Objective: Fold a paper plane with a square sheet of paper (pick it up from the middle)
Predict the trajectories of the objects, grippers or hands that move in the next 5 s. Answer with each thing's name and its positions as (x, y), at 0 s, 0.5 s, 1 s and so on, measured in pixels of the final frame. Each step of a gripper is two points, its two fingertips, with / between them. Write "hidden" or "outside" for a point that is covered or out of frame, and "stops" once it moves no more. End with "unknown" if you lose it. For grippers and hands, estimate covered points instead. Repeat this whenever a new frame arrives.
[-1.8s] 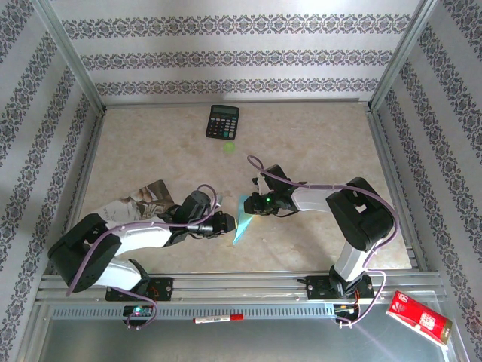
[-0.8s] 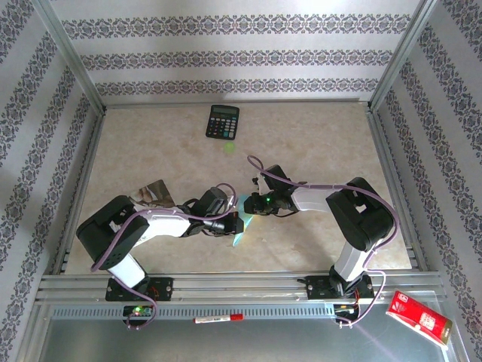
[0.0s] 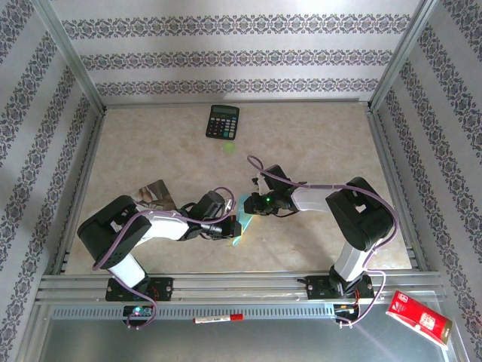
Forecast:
robot's left gripper: (242, 233)/(242, 233) (240, 236)/(240, 236) (237, 242)/(237, 242) (231, 249)/(231, 249) (242, 231)/(242, 231) (242, 232)/(242, 232) stops
robot's right gripper: (245, 210)/(249, 211) (246, 210)/(249, 211) (246, 211)/(249, 211) (246, 211)/(249, 211) (246, 211)/(249, 211) (246, 211)/(249, 211) (245, 209)/(248, 210) (246, 206)/(249, 206) (240, 223)/(242, 223) (241, 222)/(242, 222) (246, 213)/(247, 213)

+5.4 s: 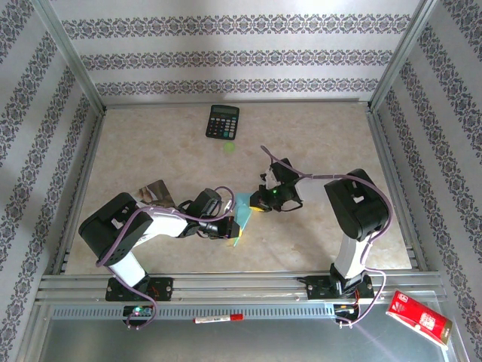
light blue paper plane: (243, 213) (243, 213) (243, 213) (242, 214) (241, 214) (241, 215) (246, 216) (252, 219) (254, 219) stops
robot's left gripper: (240, 235)/(240, 235) (240, 235)/(240, 235) (240, 235)/(240, 235) (235, 211)/(240, 210) (211, 205)/(217, 202) (211, 209)/(216, 206) (211, 210)/(216, 207) (216, 212)/(223, 209) (235, 223)/(243, 220) (241, 216)/(249, 213) (240, 214)/(248, 212)
robot's right gripper: (251, 206)/(252, 206) (255, 199)/(256, 200) (275, 181)/(276, 181) (261, 198)/(267, 199) (238, 210)/(259, 210) (238, 208)/(258, 207) (249, 209)/(260, 209) (263, 214)/(263, 214) (263, 215)/(263, 215) (266, 214)/(266, 214) (269, 212)/(269, 212)

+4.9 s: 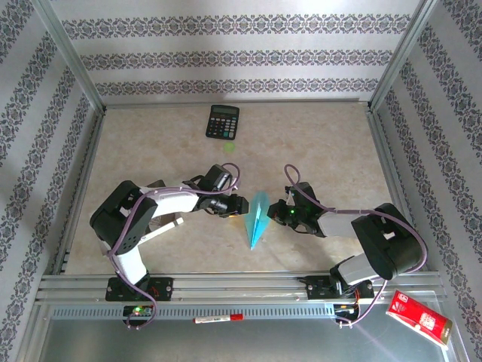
light blue paper plane: (257, 217) (259, 217) (257, 215) (236, 206) (236, 206) (230, 204) (229, 204) (224, 204) (230, 207) (237, 211) (240, 212)
robot's left gripper: (241, 213)/(248, 212) (246, 216)/(252, 216) (245, 215)/(247, 214) (215, 197)/(218, 196) (218, 207)/(222, 206) (221, 208)/(225, 207) (215, 201)/(218, 200) (203, 205)/(207, 204) (185, 196)/(190, 194) (199, 207)/(204, 205) (216, 214)/(223, 212)
robot's right gripper: (268, 213)/(268, 213) (271, 212)/(271, 212) (270, 211)/(270, 211) (239, 197)/(239, 197) (248, 201)/(252, 202) (256, 202)/(260, 204) (236, 201)/(244, 202) (232, 200)/(232, 200) (229, 197)/(229, 197) (245, 207)/(248, 208) (249, 207)/(252, 208)

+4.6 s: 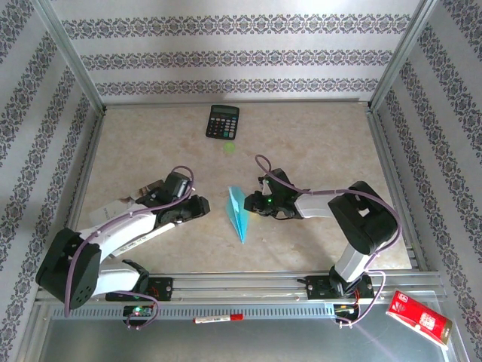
robot's left gripper: (203, 211)/(208, 209) (220, 213)/(227, 212) (230, 214)/(237, 212) (236, 207)/(236, 207) (232, 205)/(232, 205) (231, 207)/(234, 205) (210, 186)/(219, 182) (127, 166)/(154, 157) (136, 176)/(162, 173) (140, 170)/(166, 169) (145, 169)/(170, 170)
robot's right gripper: (245, 206)/(249, 208) (249, 206)/(253, 208) (252, 207)/(255, 208) (255, 207)/(255, 207) (257, 206)/(258, 206) (256, 206)/(260, 207) (272, 185)/(280, 189) (322, 167)/(349, 172) (324, 164)/(351, 169) (317, 163)/(342, 166) (317, 163)/(342, 165)

